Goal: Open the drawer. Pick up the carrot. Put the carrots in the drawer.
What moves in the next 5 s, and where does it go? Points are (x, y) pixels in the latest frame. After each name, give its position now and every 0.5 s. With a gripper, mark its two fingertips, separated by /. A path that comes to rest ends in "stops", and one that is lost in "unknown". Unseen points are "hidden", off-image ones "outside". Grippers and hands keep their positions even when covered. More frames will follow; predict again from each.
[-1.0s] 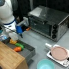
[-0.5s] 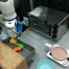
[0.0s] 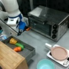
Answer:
gripper: (19, 34)/(22, 28) (21, 33)/(25, 27) (22, 34)/(27, 28) (23, 35)/(29, 29) (24, 36)/(30, 30) (25, 37)/(31, 31) (26, 37)/(32, 32) (26, 39)/(32, 33) (26, 40)/(32, 34) (24, 42)/(30, 36) (24, 42)/(30, 37)

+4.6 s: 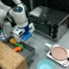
gray drawer: (20, 49) (20, 49) (19, 49) (19, 50) (18, 50) (18, 51) (17, 51) (17, 51) (16, 52) stops
orange toy carrot: (17, 49) (17, 49) (17, 50) (16, 51) (16, 51) (15, 51) (14, 52) (14, 52) hidden hidden hidden
green toy vegetable: (20, 46) (20, 46) (20, 46) (19, 47) (18, 47) (17, 48) (17, 48) (16, 49) (14, 50) stops
yellow toy pepper: (13, 41) (13, 42) (12, 42) (11, 42) (11, 42) (10, 43) (10, 43) (9, 44) (8, 45) stops
gripper: (24, 42)/(30, 37) (24, 42)/(30, 37) (23, 42)/(29, 37) (22, 43)/(29, 38) (22, 42)/(28, 37) (21, 43)/(28, 37) (20, 43)/(27, 38) (18, 45)/(25, 39) (17, 45)/(24, 40) stops

